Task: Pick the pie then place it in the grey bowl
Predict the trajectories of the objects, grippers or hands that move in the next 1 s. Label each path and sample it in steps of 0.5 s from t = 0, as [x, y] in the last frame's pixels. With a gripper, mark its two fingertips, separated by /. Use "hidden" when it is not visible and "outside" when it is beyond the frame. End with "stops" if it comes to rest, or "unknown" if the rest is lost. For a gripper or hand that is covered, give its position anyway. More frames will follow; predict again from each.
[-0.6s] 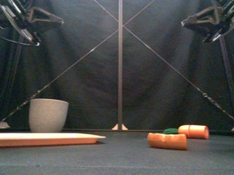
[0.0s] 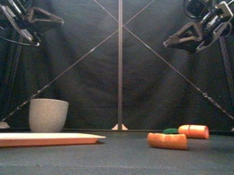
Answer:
right gripper: [164, 43]/[165, 46] [160, 45]/[154, 62] [175, 93]/[157, 98]

